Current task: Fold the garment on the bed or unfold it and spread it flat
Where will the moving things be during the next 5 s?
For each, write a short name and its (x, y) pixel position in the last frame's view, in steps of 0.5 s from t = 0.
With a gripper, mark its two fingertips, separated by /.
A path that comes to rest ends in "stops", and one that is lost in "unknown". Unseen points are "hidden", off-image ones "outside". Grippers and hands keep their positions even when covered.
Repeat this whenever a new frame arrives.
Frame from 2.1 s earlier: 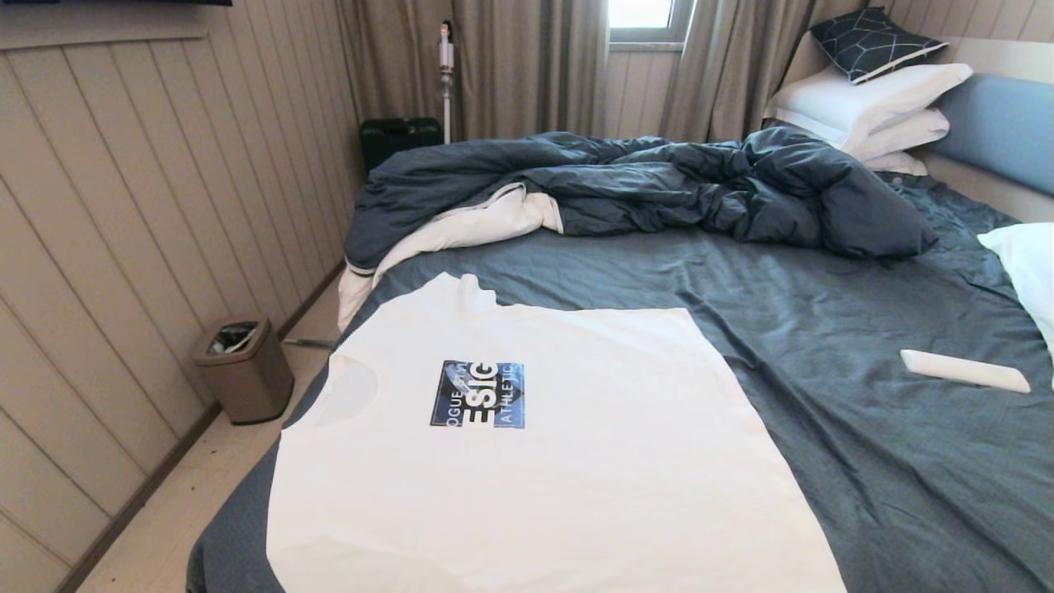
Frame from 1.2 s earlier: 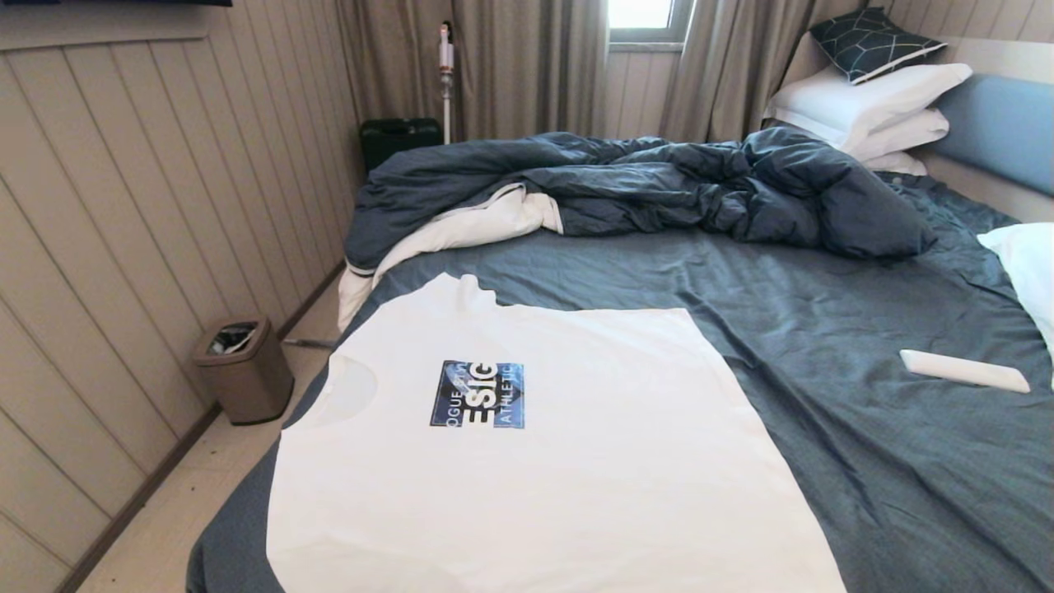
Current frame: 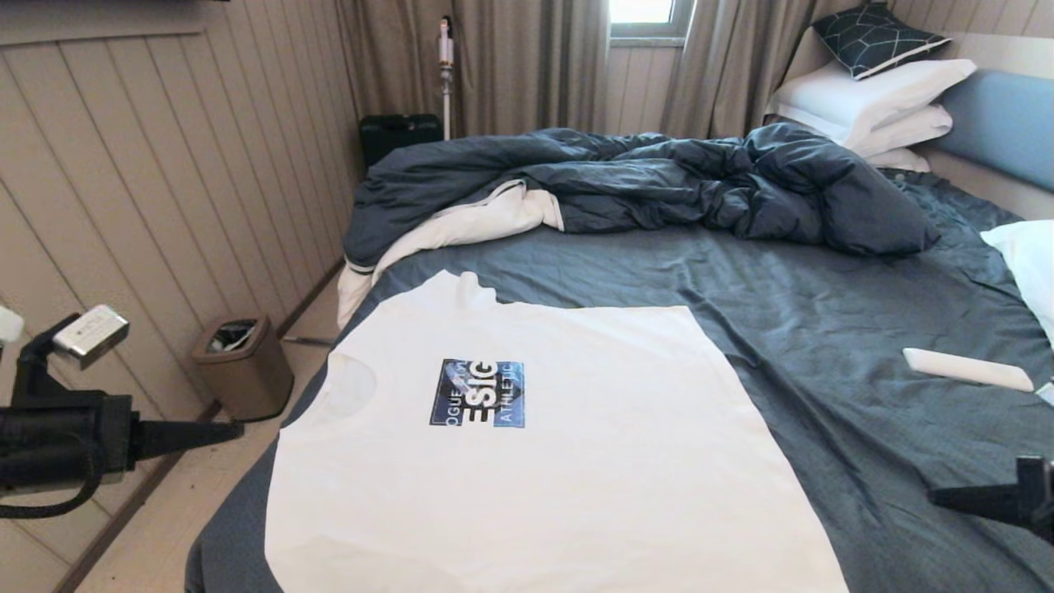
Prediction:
robot's left gripper: (242, 433)/(242, 433) (279, 453)/(280, 453) (286, 455)/(287, 455) (287, 456)/(288, 456) (287, 456)/(288, 455) (287, 456)/(288, 456) (288, 459)/(288, 459) (289, 462)/(289, 462) (289, 469)/(290, 468) (277, 490)/(285, 484) (258, 508)/(284, 496)
robot's right gripper: (926, 498)/(927, 499) (887, 525)/(910, 538) (833, 541)/(873, 557) (802, 538)/(848, 554) (772, 528)/(819, 546) (760, 531)/(807, 549) (764, 548)/(804, 561) (785, 561)/(787, 562) (786, 560)/(788, 560) (797, 551)/(798, 552) (797, 548)/(799, 548)

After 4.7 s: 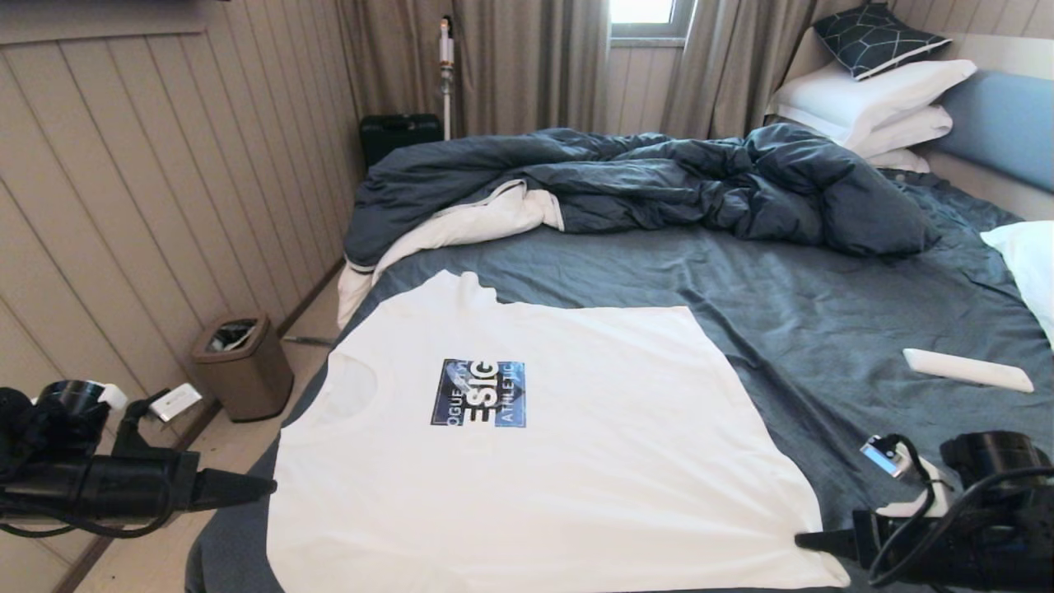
white printed T-shirt: (527, 453) (527, 453) (527, 453) (527, 453) (528, 454) (531, 456) (535, 460) (539, 465) (542, 473) stops
robot's left gripper: (261, 501)/(279, 490) (259, 514)/(289, 501) (266, 513)/(300, 500) (275, 514)/(311, 503) (288, 512)/(298, 509) (290, 521)/(291, 521) (278, 531)/(279, 531) (268, 559)/(269, 559) (264, 586)/(265, 586) outside outside
robot's right gripper: (798, 549)/(799, 549) (797, 546)/(798, 546) (797, 546)/(798, 546) (798, 545)/(799, 545) (798, 544)/(799, 545) (804, 554)/(806, 555) (818, 574)/(819, 574) (834, 589)/(835, 589) outside outside outside

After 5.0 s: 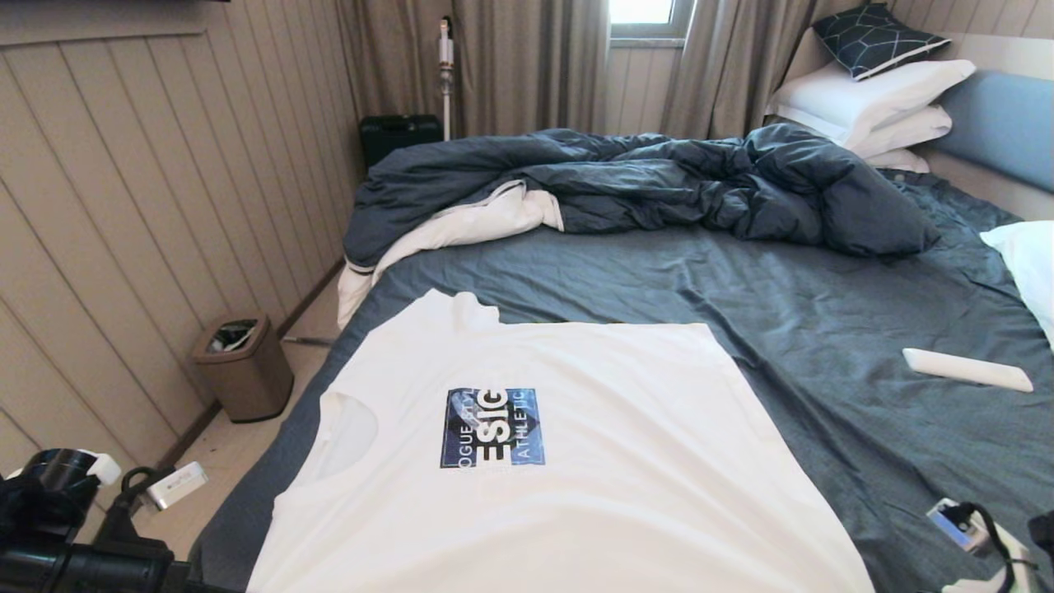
white printed T-shirt: (543, 479) (542, 476) (539, 471) (529, 455) (519, 439) (513, 432) stops
robot's left gripper: outside outside (246, 534)/(247, 534) (255, 488)/(255, 488) (269, 473)/(269, 472) (284, 464)/(284, 464) (297, 448)/(297, 447) (297, 451)/(307, 444) (283, 448)/(306, 429) (262, 459)/(290, 435) (264, 518)/(296, 493)
robot's right gripper: outside outside (847, 553)/(848, 553) (820, 489)/(821, 489) (803, 469)/(805, 470) (782, 457)/(783, 458) (769, 446)/(770, 447) (760, 441)/(777, 447) (762, 432)/(798, 445) (781, 426)/(825, 445) (787, 437)/(834, 456)

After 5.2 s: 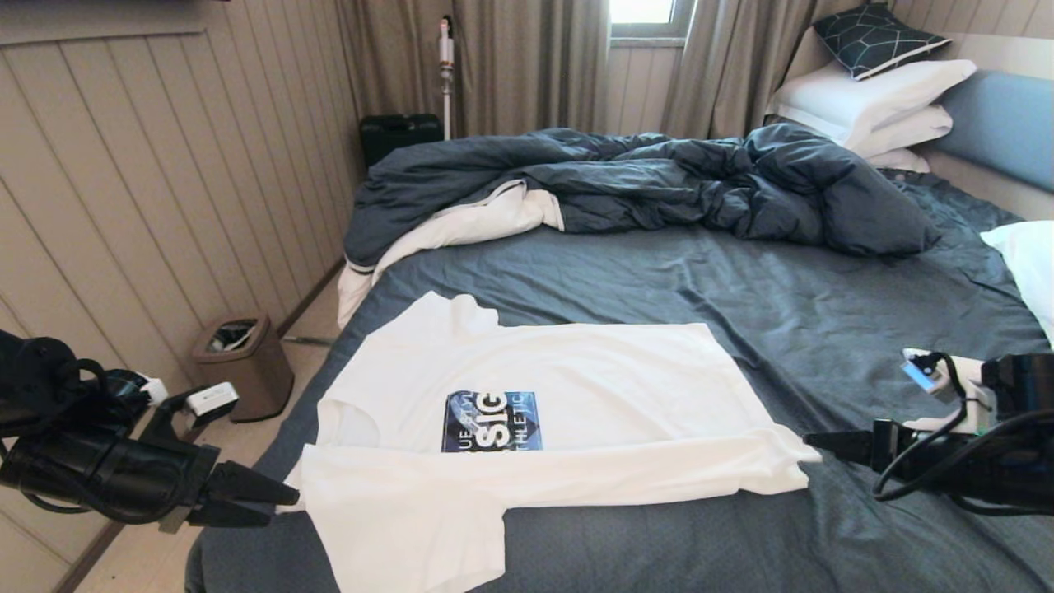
robot's left gripper: (265, 528)/(297, 504) (273, 565)/(306, 550) (297, 563)/(351, 562) (310, 552)/(370, 548) (316, 560)/(379, 553) (330, 563)/(393, 558) (334, 558)/(397, 554) (322, 538)/(384, 536) (325, 542)/(386, 541) (336, 549)/(397, 552) (356, 551)/(375, 552)
robot's right gripper: (800, 442)/(832, 455) (834, 439)/(836, 440) (813, 379)/(815, 380) (807, 374)/(809, 375) (835, 373)/(836, 375) (838, 367)/(840, 368) stops

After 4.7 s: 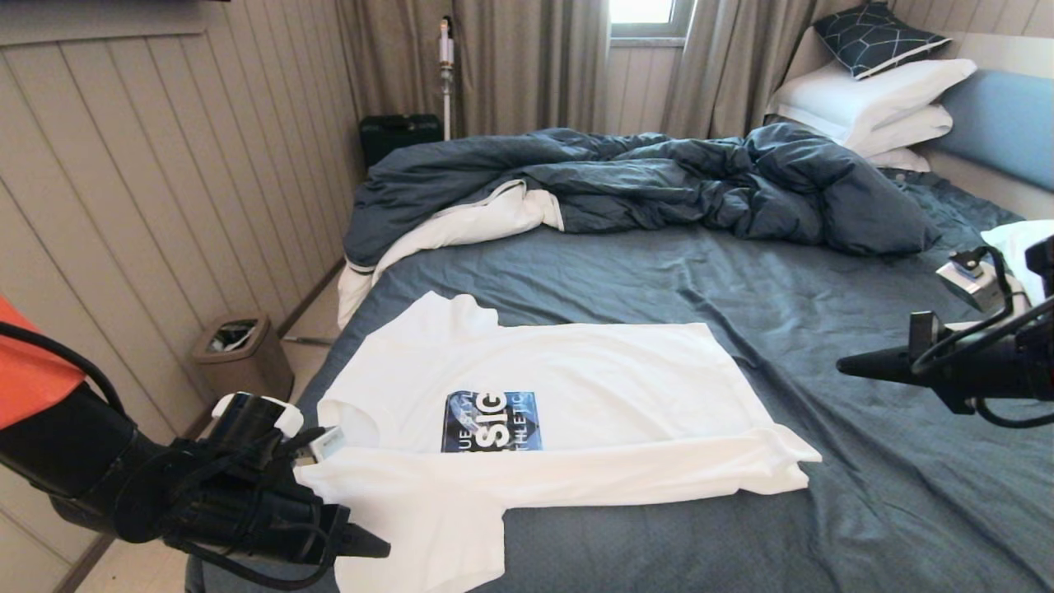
white printed T-shirt: (511, 430) (511, 430) (512, 429) (517, 426) (520, 422) (523, 418) stops
robot's left gripper: (344, 549)/(389, 552) (364, 553)/(365, 553) (371, 521)/(372, 521) (385, 462)/(386, 462) (401, 440)/(402, 440) (373, 390)/(374, 390) (372, 384)/(373, 383) (376, 370)/(377, 369) (378, 378)/(379, 377) (371, 399)/(383, 392) (341, 396)/(376, 374)
robot's right gripper: (833, 366)/(834, 368) (834, 364)/(835, 365) (834, 365)/(835, 366) (832, 367)/(834, 368) (823, 370)/(824, 371) (812, 369)/(814, 370) (806, 364)/(808, 366) (799, 344)/(800, 345) (793, 347)/(795, 348) (793, 351)/(794, 352) (793, 359)/(795, 360)

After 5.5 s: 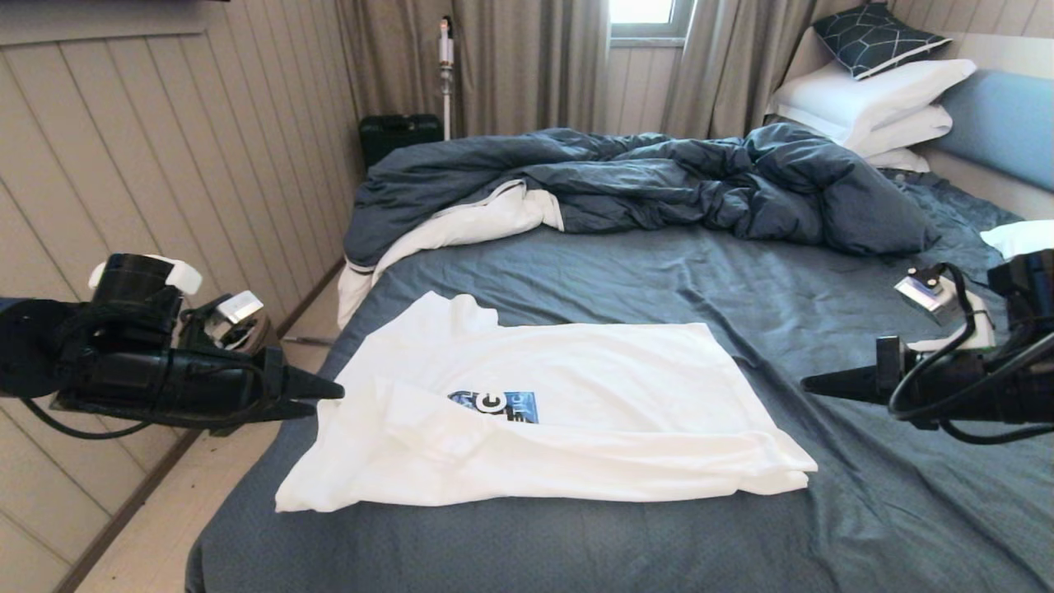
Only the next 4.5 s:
robot's left gripper: (310, 415)/(341, 396) (264, 492)/(265, 491) outside outside outside outside outside stops
robot's right gripper: (798, 384)/(799, 385) (810, 415)/(811, 416) (817, 440)/(844, 454) (798, 457)/(844, 479) (789, 465)/(843, 491) (784, 461)/(840, 490) (777, 449)/(834, 483) (757, 446)/(813, 478) (767, 454)/(797, 471) (777, 456)/(778, 456)

